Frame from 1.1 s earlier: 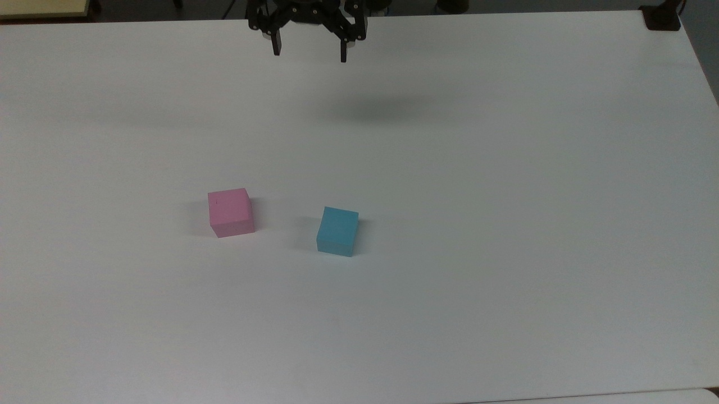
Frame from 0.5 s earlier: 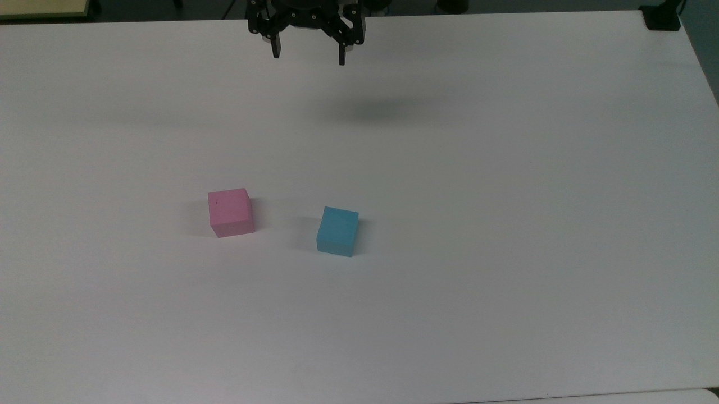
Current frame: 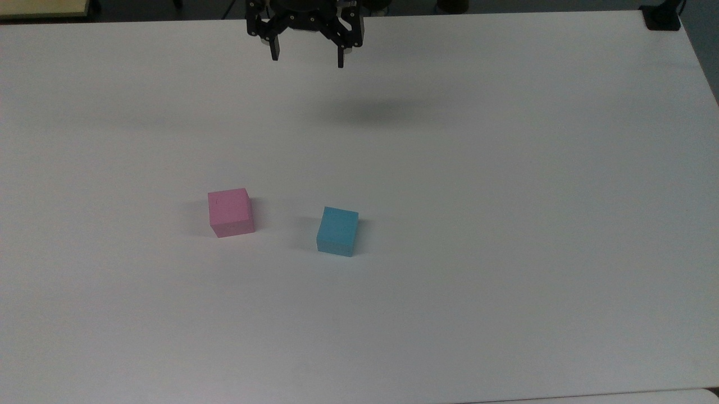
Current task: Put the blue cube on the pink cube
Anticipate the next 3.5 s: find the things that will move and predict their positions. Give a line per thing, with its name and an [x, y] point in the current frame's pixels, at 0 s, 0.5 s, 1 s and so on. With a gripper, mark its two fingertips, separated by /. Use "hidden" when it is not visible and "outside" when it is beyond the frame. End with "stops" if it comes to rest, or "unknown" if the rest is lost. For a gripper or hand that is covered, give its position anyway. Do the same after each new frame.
blue cube: [337, 231] [337, 231] [337, 231] [337, 231] [328, 234] [260, 212] [223, 199] [219, 199]
gripper: [278, 59]/[337, 65] [283, 118]/[340, 124] [311, 194]/[362, 204] [315, 216]/[364, 228] [319, 234]/[349, 242] [240, 208]/[273, 215] [209, 199]/[242, 203] [196, 188]/[251, 195]

